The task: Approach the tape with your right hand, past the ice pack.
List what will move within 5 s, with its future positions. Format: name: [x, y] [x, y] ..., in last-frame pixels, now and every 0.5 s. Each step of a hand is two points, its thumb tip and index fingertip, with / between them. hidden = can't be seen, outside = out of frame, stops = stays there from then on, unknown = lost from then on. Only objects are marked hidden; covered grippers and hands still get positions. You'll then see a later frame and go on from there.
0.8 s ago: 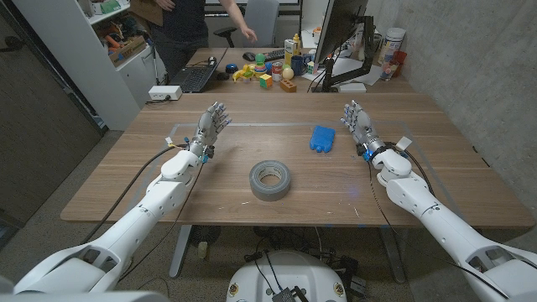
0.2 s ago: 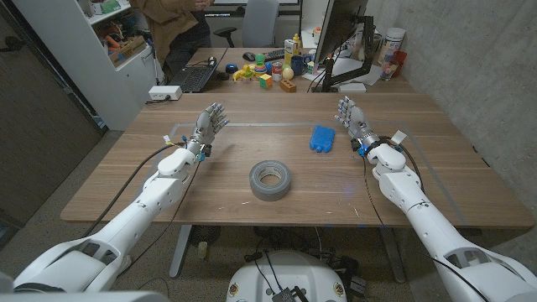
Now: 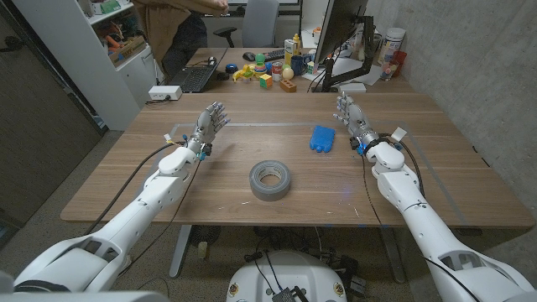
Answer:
left robot hand: [214, 114]/[221, 103] [215, 114]/[223, 103] [216, 113]/[224, 103] [217, 113]/[225, 102] [219, 113]/[227, 102] [220, 113]/[228, 102] [221, 114]/[231, 103] stops
right robot hand: [333, 115]/[338, 98] [325, 109]/[329, 91] [317, 103]/[318, 84] [310, 101]/[304, 81] [292, 104]/[292, 88] [273, 107]/[280, 96] [258, 117]/[270, 105] [246, 131]/[260, 112] [238, 146]/[251, 122] [233, 161]/[244, 133] [234, 171]/[243, 145]

